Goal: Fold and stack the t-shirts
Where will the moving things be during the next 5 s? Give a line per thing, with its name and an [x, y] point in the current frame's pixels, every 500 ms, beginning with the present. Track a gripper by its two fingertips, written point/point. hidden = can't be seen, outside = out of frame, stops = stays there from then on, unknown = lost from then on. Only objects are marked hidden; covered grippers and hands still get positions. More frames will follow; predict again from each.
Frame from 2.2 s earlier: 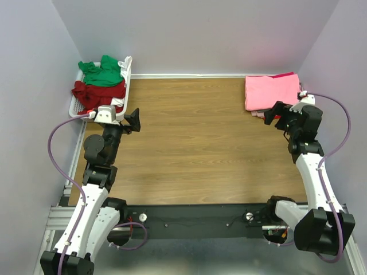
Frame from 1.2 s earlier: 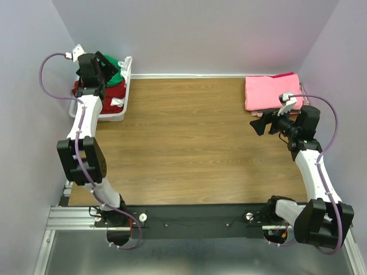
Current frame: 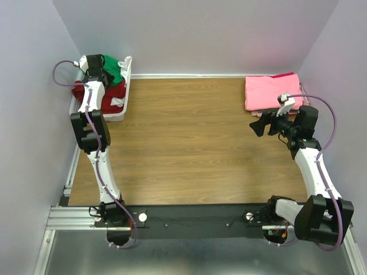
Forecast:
green t-shirt: [102, 72] [107, 67] [112, 61] [161, 75] [191, 127] [201, 150] [201, 152] [201, 152] [201, 152] [201, 152] [202, 149]
robot's left gripper: [106, 83]/[109, 80] [104, 75]/[104, 75] [96, 27]/[96, 27] [146, 39]/[146, 39] [191, 94]/[191, 94] [170, 122]/[182, 126] [166, 153]/[176, 153] [170, 148]/[178, 148] [170, 153]/[177, 153] [172, 156]/[179, 155] [175, 153]/[175, 153]
robot's right gripper: [251, 124]/[266, 119] [251, 124]/[266, 119] [251, 124]/[266, 118] [251, 124]/[267, 118] [253, 123]/[269, 117] [249, 130]/[261, 121] [239, 144]/[246, 136] [232, 148]/[239, 142] [225, 151]/[231, 146] [224, 152]/[229, 148] [225, 150]/[225, 150]

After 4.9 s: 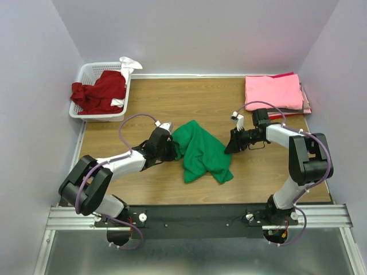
green t-shirt: [201, 152] [204, 140] [208, 116] [208, 132] [204, 147] [202, 148] [202, 148] [202, 148] [201, 144] [203, 133] [200, 130]
robot's left gripper: [176, 155]/[176, 155] [166, 131]/[166, 131] [148, 111]/[148, 111] [152, 119]/[152, 119] [154, 146]/[154, 146] [154, 141]/[154, 141] [155, 144]/[155, 144] stops
robot's right gripper: [224, 152]/[226, 150] [235, 121]/[235, 121] [264, 85]/[264, 85] [257, 101]/[257, 101] [233, 120]/[243, 113] [216, 178]/[217, 163] [212, 186]/[211, 174] [209, 182]/[209, 180] [210, 161]/[210, 161] [229, 85]/[229, 85] [220, 77]/[231, 73]

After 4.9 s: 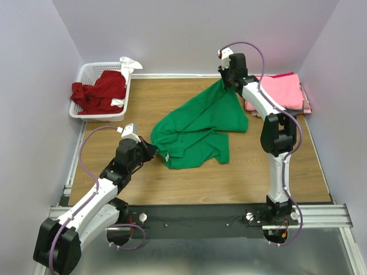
green t-shirt: [201, 129] [198, 132] [197, 132] [197, 132] [196, 132] [195, 132] [194, 133] [190, 122] [185, 103] [195, 104] [226, 74]
robot's left gripper: [155, 146]/[155, 146] [149, 145]/[156, 143] [155, 140]/[164, 138] [174, 151]/[184, 153] [177, 153]/[186, 157] [178, 154]/[178, 154] [175, 135]/[175, 135] [137, 53]/[137, 53] [119, 36]/[119, 36] [134, 25]/[134, 25] [148, 6]/[148, 6]
robot's right gripper: [224, 80]/[228, 78] [215, 102]/[228, 90] [220, 156]/[226, 146] [219, 155]/[227, 146] [219, 156]/[227, 147] [220, 156]/[227, 148] [223, 152]/[223, 152] [230, 81]/[230, 81] [268, 57]/[268, 57] [266, 51]/[266, 51] [308, 44]/[308, 44]

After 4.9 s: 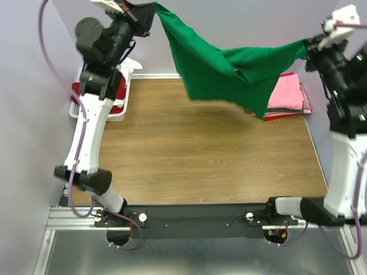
green t-shirt: [231, 68] [199, 118] [191, 132] [191, 132] [192, 136] [198, 151] [199, 155] [199, 155] [199, 155] [200, 156] [207, 159]
robot's left gripper: [153, 3]/[153, 3] [137, 99]/[137, 99] [118, 105]/[132, 99] [118, 111]/[133, 110] [120, 116]/[135, 115] [119, 115]/[135, 115] [118, 115]/[134, 115] [118, 114]/[134, 114] [120, 113]/[136, 114] [124, 113]/[139, 114] [147, 117]/[160, 122]
robot's right gripper: [305, 39]/[305, 39] [240, 145]/[240, 144] [226, 161]/[231, 144] [225, 173]/[229, 160] [222, 168]/[222, 166] [225, 195]/[225, 195] [217, 198]/[212, 188] [254, 144]/[264, 135] [269, 143]/[278, 141] [272, 147]/[272, 147] [282, 164]/[282, 164]

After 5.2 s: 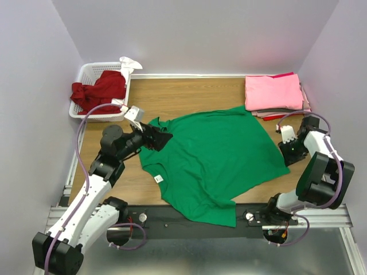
robot's left gripper: [160, 128]/[172, 133] [151, 115]/[164, 116] [142, 125]/[149, 126] [149, 128]/[154, 133] [152, 126]/[156, 130] [152, 127]/[156, 131] [152, 127]/[156, 132] [154, 128]/[156, 130] [155, 128]/[157, 131] [154, 129]/[157, 132] [155, 132]/[156, 132]
robot's right gripper: [285, 165]/[291, 163] [244, 143]/[252, 135] [235, 148]/[241, 141] stops

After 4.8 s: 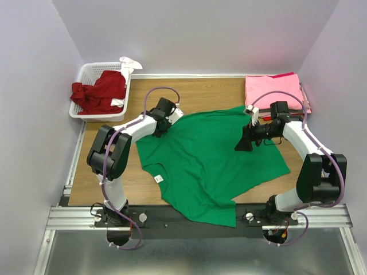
robot's left gripper: [154, 130]/[157, 133] [154, 131]/[154, 131] [146, 113]/[146, 113] [143, 111]/[143, 111] stops
robot's right gripper: [235, 148]/[241, 141] [235, 148]/[241, 141] [236, 148]/[242, 141] [236, 148]/[242, 141] [236, 149]/[242, 142] [236, 149]/[242, 142] [236, 134]/[242, 128] [241, 114]/[249, 108] [242, 114]/[246, 110] [241, 115]/[244, 113] [243, 111]/[243, 111]

